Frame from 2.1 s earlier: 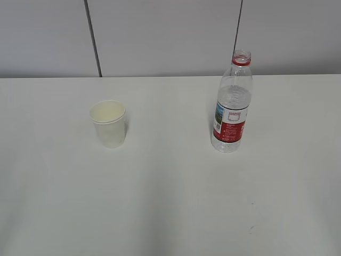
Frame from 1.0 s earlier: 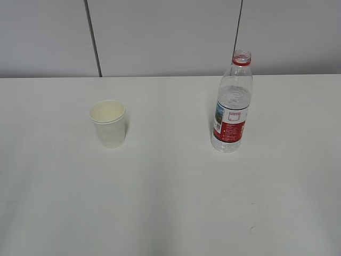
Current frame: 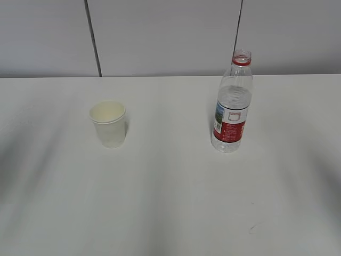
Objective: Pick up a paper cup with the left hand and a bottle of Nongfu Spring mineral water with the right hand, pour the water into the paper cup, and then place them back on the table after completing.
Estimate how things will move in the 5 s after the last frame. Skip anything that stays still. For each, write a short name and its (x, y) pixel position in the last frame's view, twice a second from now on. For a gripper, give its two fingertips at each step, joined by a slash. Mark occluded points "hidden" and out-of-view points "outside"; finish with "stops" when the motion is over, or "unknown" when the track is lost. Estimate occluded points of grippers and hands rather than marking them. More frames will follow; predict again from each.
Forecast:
white paper cup: (109, 124) (109, 124) (109, 124) (109, 124) (109, 124) (109, 123) (109, 123) (110, 122) (116, 122) stops
robot's left gripper: outside outside/(20, 83) (44, 122)/(68, 128) (58, 143)/(81, 148) (81, 140)/(102, 147) (104, 126)/(124, 132) (108, 121)/(126, 126) (112, 122)/(125, 126) (119, 120)/(131, 126) stops
robot's right gripper: outside outside outside outside outside outside outside outside (337, 50)/outside (292, 79)/(325, 77) (270, 84)/(301, 79)

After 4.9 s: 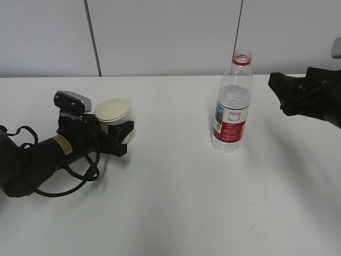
white paper cup: (115, 121) (115, 121) (115, 121) (115, 121) (115, 121) (115, 121) (115, 121) (119, 125) (137, 136) (157, 141) (169, 139)
robot's left gripper: (118, 120)/(130, 125) (118, 120)/(130, 125) (118, 120)/(130, 125) (118, 120)/(130, 125) (118, 120)/(130, 125) (118, 120)/(130, 125) (118, 120)/(130, 125) (123, 123)/(134, 129) (140, 133)/(150, 141) (161, 140)/(171, 149) (173, 137)/(184, 146)
robot's right gripper: (273, 80)/(304, 75) (257, 101)/(284, 96) (246, 122)/(271, 117) (240, 126)/(266, 119) (234, 111)/(261, 104) (221, 113)/(244, 107) (214, 109)/(237, 103) (218, 108)/(234, 103) (217, 109)/(233, 103) (217, 110)/(232, 102) (220, 111)/(234, 98)

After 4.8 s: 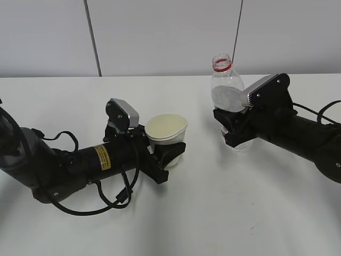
white paper cup: (166, 140) (173, 138) (178, 139) (178, 138) (178, 138) (178, 138) (182, 140) (184, 141) stops
clear water bottle with red label: (231, 105) (234, 103) (237, 103) (239, 101) (240, 97) (241, 93) (241, 93) (241, 94) (242, 92) (242, 90) (243, 88)
robot's left gripper: (171, 137)/(182, 147) (176, 132)/(187, 142) (184, 137)/(195, 147) (183, 135)/(194, 145) (183, 135)/(194, 145) (183, 135)/(194, 145) (188, 138)/(199, 149) stops
robot's right gripper: (218, 111)/(232, 100) (222, 109)/(235, 93) (226, 110)/(236, 92) (228, 109)/(236, 90) (231, 100)/(239, 80) (235, 98)/(241, 78) (236, 98)/(241, 78) (237, 98)/(240, 78) (237, 96)/(240, 76) (238, 94)/(240, 74) (238, 92)/(241, 71)

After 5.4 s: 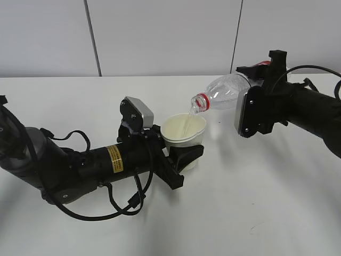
white paper cup: (184, 142) (184, 142) (184, 142) (183, 143) (183, 142) (182, 141) (181, 140) (171, 135) (155, 127) (139, 119) (119, 114)
clear water bottle with red label: (243, 87) (243, 86) (243, 86) (243, 86) (243, 85) (243, 85) (244, 84) (245, 83) (246, 82) (248, 80) (250, 78)
robot's left gripper: (188, 139)/(199, 149) (188, 139)/(199, 150) (188, 139)/(199, 150) (188, 139)/(199, 150) (188, 139)/(199, 150) (187, 139)/(198, 149) (186, 137)/(198, 148) (185, 135)/(196, 145) (178, 132)/(190, 141) (147, 118)/(158, 124) (121, 114)/(133, 120)
robot's right gripper: (239, 91)/(241, 71) (239, 90)/(241, 70) (239, 90)/(242, 69) (239, 89)/(242, 69) (239, 89)/(242, 69) (238, 90)/(242, 69) (237, 90)/(243, 69) (233, 88)/(247, 71) (232, 94)/(249, 86) (231, 85)/(249, 82) (234, 83)/(252, 79)

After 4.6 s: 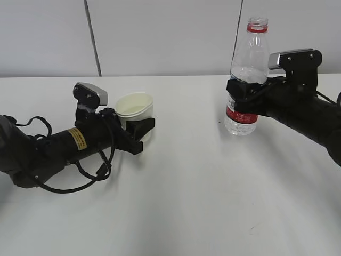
white paper cup: (135, 117) (114, 113) (102, 113) (101, 116) stops
clear water bottle with red label: (248, 80) (250, 78) (252, 76) (252, 76) (252, 79) (252, 87) (249, 97) (249, 99) (249, 100) (254, 106) (254, 107)
robot's left gripper: (140, 116)/(152, 122) (116, 111)/(128, 117) (103, 115)/(116, 119) (103, 115)/(117, 120) (99, 120)/(116, 126) (76, 138)/(95, 142) (69, 138)/(89, 142) stops
robot's right gripper: (231, 85)/(249, 81) (234, 82)/(252, 79) (235, 81)/(252, 78) (235, 81)/(252, 78) (235, 81)/(253, 78) (237, 84)/(254, 82) (234, 101)/(250, 100) (233, 102)/(250, 100) (231, 104)/(254, 101) (235, 115)/(260, 112) (236, 115)/(259, 112)

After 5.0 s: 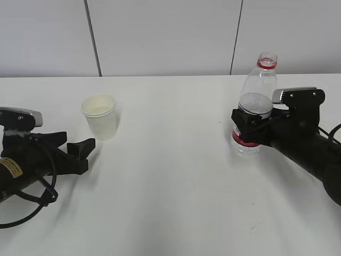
robot's left gripper: (70, 138)/(90, 142) (71, 138)/(90, 143) (72, 138)/(91, 143) (75, 133)/(94, 139) (66, 114)/(87, 120) (34, 105)/(59, 110) outside/(25, 91) outside outside outside outside
robot's right gripper: (235, 115)/(259, 112) (232, 120)/(258, 115) (239, 129)/(266, 123) (253, 135)/(282, 129) (272, 120)/(304, 113) (308, 71)/outside (340, 38)/outside outside outside outside outside

